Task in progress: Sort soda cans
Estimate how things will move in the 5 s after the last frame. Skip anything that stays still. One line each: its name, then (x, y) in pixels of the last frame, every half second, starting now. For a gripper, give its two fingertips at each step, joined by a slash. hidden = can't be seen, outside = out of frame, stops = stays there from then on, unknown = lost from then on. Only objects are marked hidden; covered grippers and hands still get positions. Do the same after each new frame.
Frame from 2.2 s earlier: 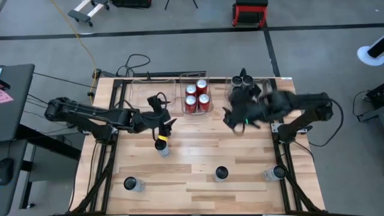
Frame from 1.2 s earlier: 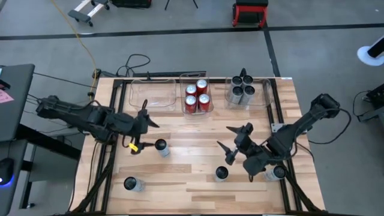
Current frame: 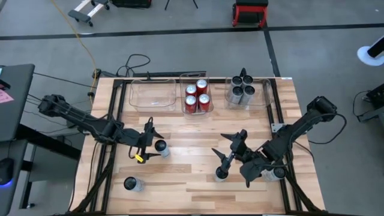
silver can with black top: (162, 148) (163, 146) (167, 135) (169, 119) (168, 99) (168, 84) (169, 85) stops
robot's left gripper: (164, 139)/(161, 155) (165, 137)/(164, 148) (167, 128)/(167, 139) (166, 102)/(169, 112) (159, 77)/(165, 86) (164, 75)/(170, 81) (167, 77)/(173, 83) (162, 72)/(171, 81) (151, 81)/(159, 92) (148, 112)/(150, 126) (151, 137)/(148, 153)

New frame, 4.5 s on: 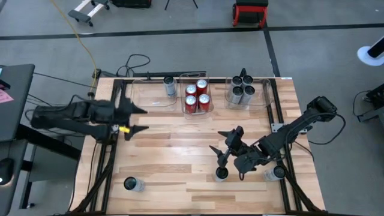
silver can with black top: (134, 184) (134, 184) (134, 184) (134, 184) (134, 184) (134, 184) (134, 184) (134, 184) (140, 169) (148, 138) (156, 108)
robot's left gripper: (148, 112)/(150, 126) (151, 137)/(148, 153) (138, 159)/(131, 173) (134, 169)/(128, 184) (133, 174)/(129, 190) (134, 174)/(130, 190) (134, 177)/(130, 193) (136, 176)/(133, 192) (141, 161)/(141, 172) (150, 126)/(153, 137) (154, 94)/(158, 104)
robot's right gripper: (209, 146)/(218, 132) (209, 146)/(218, 132) (209, 145)/(218, 132) (209, 144)/(218, 131) (207, 146)/(216, 133) (204, 145)/(213, 132) (204, 145)/(213, 132) (203, 144)/(212, 132) (203, 144)/(212, 132) (204, 144)/(212, 132) (203, 139)/(212, 127)

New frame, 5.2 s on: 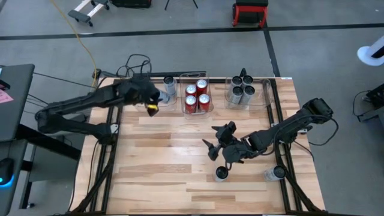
silver can with black top: (160, 96) (164, 94) (168, 94) stops
silver can with black top: (221, 174) (221, 174) (221, 174) (221, 174) (221, 174) (221, 174) (221, 174) (221, 174) (221, 174) (213, 167) (200, 154)
robot's left gripper: (158, 89)/(162, 98) (160, 85)/(166, 92) (164, 89)/(170, 96) (167, 88)/(173, 96) (162, 81)/(167, 91) (163, 107)/(164, 120) (175, 122)/(176, 136) (183, 129)/(186, 142) (182, 126)/(185, 139) (167, 112)/(172, 125) (150, 110)/(157, 121)
robot's right gripper: (202, 140)/(212, 127) (202, 140)/(212, 128) (202, 140)/(212, 128) (202, 141)/(211, 128) (203, 146)/(209, 130) (219, 168)/(220, 151) (223, 173)/(226, 155) (219, 179)/(222, 162) (218, 182)/(221, 164) (216, 177)/(218, 165) (196, 158)/(197, 147)

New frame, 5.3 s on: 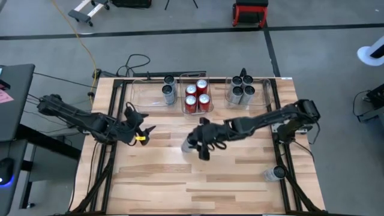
silver can with black top: (190, 144) (177, 138) (173, 134) (173, 131) (173, 131) (173, 131) (173, 128) (162, 114) (152, 93) (152, 82) (155, 82)
robot's left gripper: (150, 115)/(156, 126) (153, 121)/(158, 132) (156, 124)/(160, 136) (158, 127)/(161, 139) (165, 124)/(167, 137) (172, 122)/(174, 134) (174, 120)/(176, 130) (165, 109)/(170, 118) (146, 81)/(153, 89) (149, 72)/(156, 77) (153, 73)/(160, 78)
robot's right gripper: (189, 147)/(190, 137) (175, 139)/(176, 129) (169, 137)/(170, 125) (169, 137)/(170, 122) (173, 141)/(173, 123) (178, 147)/(178, 128) (178, 146)/(179, 127) (185, 139)/(189, 124) (191, 148)/(195, 136) (191, 149)/(195, 137) (191, 152)/(195, 139)

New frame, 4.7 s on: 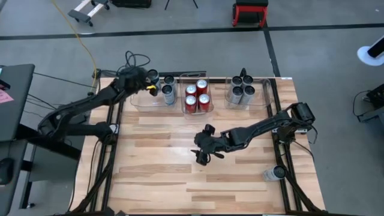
robot's left gripper: (151, 73)/(158, 78) (153, 76)/(160, 80) (152, 79)/(160, 86) (148, 72)/(159, 80) (150, 88)/(154, 100) (153, 106)/(156, 120) (162, 112)/(164, 126) (172, 117)/(175, 131) (181, 120)/(183, 135) stops
robot's right gripper: (191, 150)/(195, 138) (193, 152)/(197, 140) (190, 146)/(195, 134) (190, 142)/(196, 130) (206, 137)/(214, 126) (221, 138)/(231, 128) (226, 153)/(233, 141) (239, 166)/(246, 154) (262, 168)/(274, 159) (274, 177)/(286, 168) (274, 177)/(288, 167)

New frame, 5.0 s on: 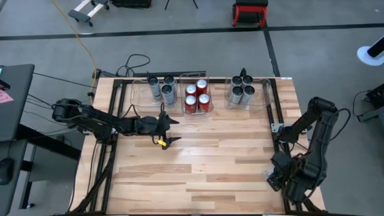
silver can with black top: (274, 174) (272, 174) (271, 174) (271, 174) (270, 176) (257, 173) (239, 168) hidden hidden hidden (182, 142)
robot's left gripper: (180, 123)/(181, 137) (179, 124)/(181, 138) (179, 124)/(181, 138) (179, 124)/(181, 138) (179, 123)/(181, 137) (171, 117)/(173, 132) (166, 121)/(167, 136) (167, 125)/(168, 140) (166, 130)/(166, 146) (167, 132)/(168, 147) (175, 134)/(175, 150)
robot's right gripper: (274, 177)/(288, 167) (270, 178)/(283, 167) (270, 176)/(283, 167) (271, 175)/(284, 166) (268, 175)/(280, 167) (259, 171)/(267, 165) (221, 154)/(227, 147) (192, 145)/(195, 135) (185, 147)/(185, 136) (184, 149)/(184, 134) (184, 146)/(185, 131)

